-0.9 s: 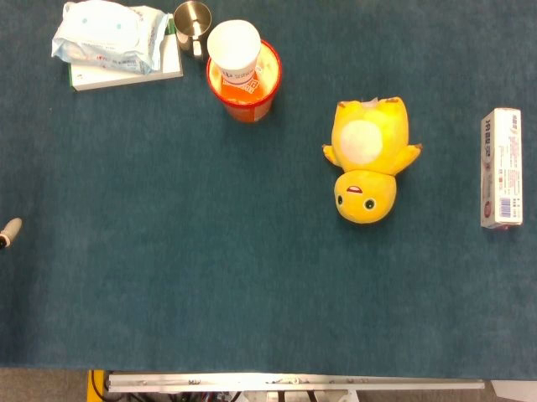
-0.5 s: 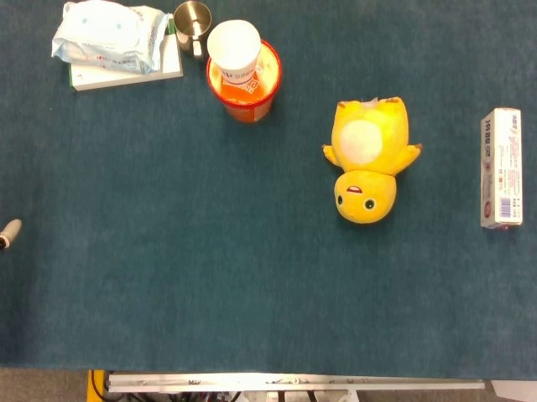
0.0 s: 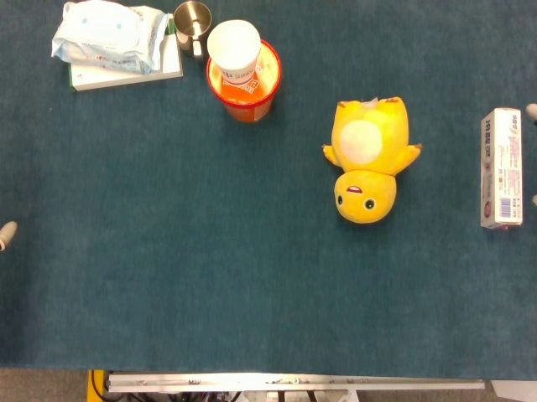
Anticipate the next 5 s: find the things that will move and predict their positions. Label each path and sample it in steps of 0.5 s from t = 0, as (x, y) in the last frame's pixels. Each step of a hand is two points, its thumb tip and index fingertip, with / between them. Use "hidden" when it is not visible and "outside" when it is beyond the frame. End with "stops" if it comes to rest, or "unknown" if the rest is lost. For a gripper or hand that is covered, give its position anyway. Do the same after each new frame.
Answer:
yellow plush toy: (369, 157) (369, 157) (369, 157) (369, 157) (369, 157) (369, 157) (370, 157) (378, 156) (376, 156) (374, 158) (380, 158)
left robot hand: (13, 224)/(0, 154) (12, 227)/(0, 156) (16, 226)/(0, 156) (15, 227)/(0, 156) (8, 228)/(0, 158) (2, 230)/(0, 160) (0, 231)/(0, 161) (0, 231)/(0, 161) (0, 232)/(0, 161) outside (2, 230)/(0, 160)
right robot hand: (534, 200)/(529, 109) (465, 203)/(460, 110) (423, 197)/(416, 112) (378, 193)/(365, 115) (343, 192)/(330, 121) (332, 190)/(321, 126) (330, 190)/(321, 129) (342, 188)/(334, 126) (340, 185)/(331, 121) (334, 192)/(325, 131) (343, 191)/(335, 130)

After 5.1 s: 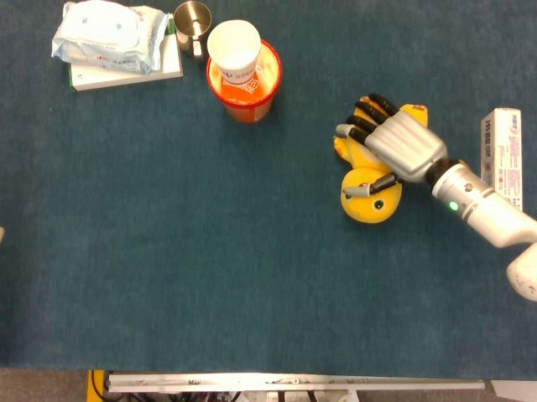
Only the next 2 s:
left robot hand: (2, 230)/(0, 160) (1, 231)/(0, 161) (1, 231)/(0, 160) (6, 224)/(0, 154) (15, 219)/(0, 149)
right robot hand: (345, 191)/(337, 130) (346, 192)/(338, 130) (363, 191)/(353, 126) (453, 170)/(441, 88) outside

